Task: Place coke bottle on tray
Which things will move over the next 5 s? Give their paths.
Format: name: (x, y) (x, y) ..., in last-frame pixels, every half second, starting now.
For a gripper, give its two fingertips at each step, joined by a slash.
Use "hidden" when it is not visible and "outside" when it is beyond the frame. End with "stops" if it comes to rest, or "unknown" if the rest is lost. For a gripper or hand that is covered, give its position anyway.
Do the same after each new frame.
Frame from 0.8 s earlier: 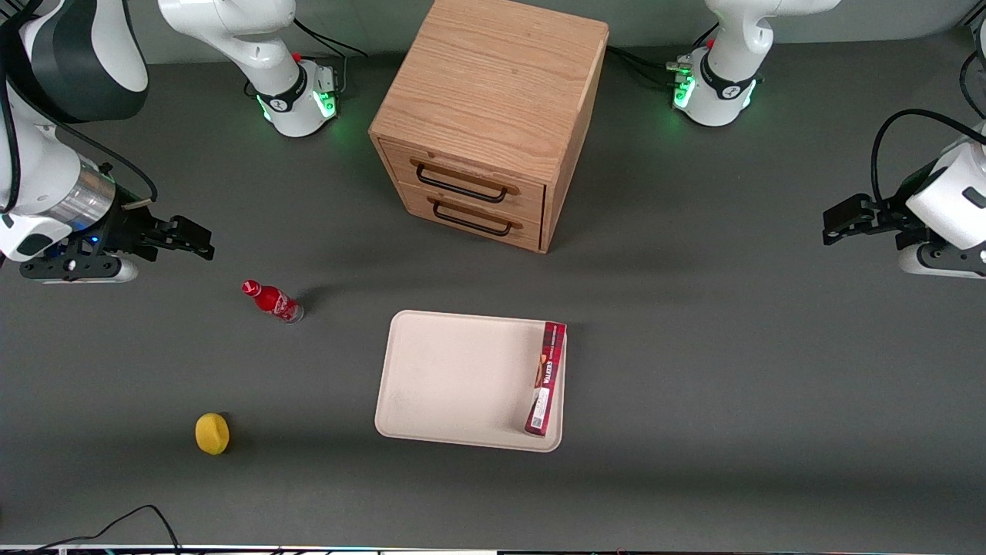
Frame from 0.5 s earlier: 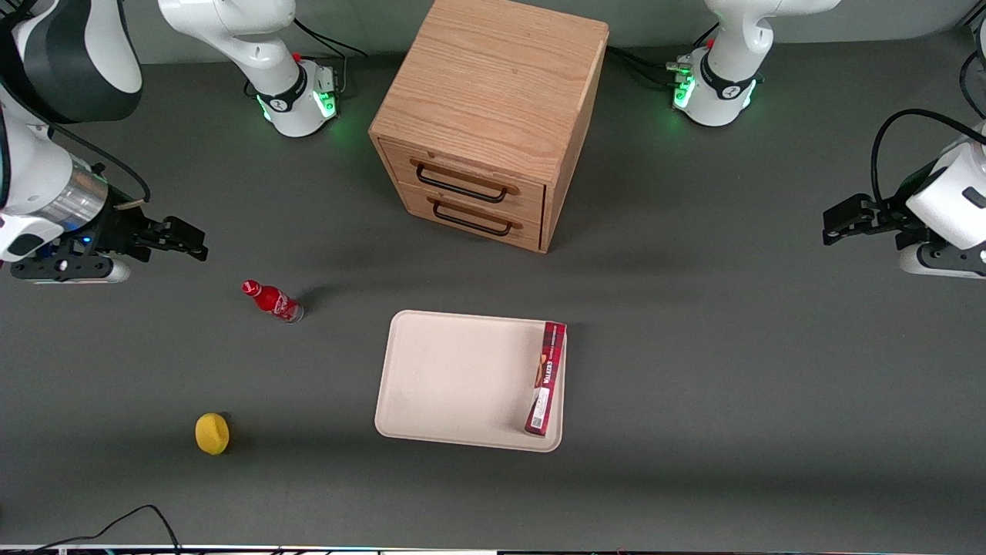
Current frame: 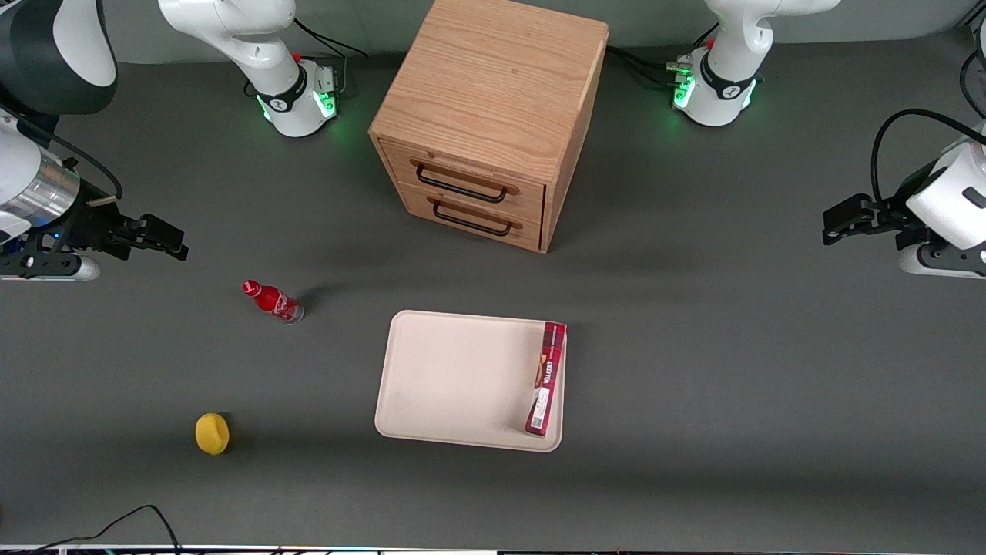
red coke bottle: (276, 302) (276, 302) (276, 302) (274, 303) (272, 304) (265, 303) (222, 282) (227, 294) (312, 361) (359, 392) (378, 400)
gripper: (132, 255)/(184, 255) (167, 276)/(215, 275) (217, 288)/(259, 288) (228, 284)/(263, 283) (241, 286)/(255, 286) (238, 289)/(252, 288) (183, 265)/(199, 265) (168, 264)/(186, 265) (291, 348)/(308, 350) (365, 381)/(380, 385) (378, 387)/(393, 391)

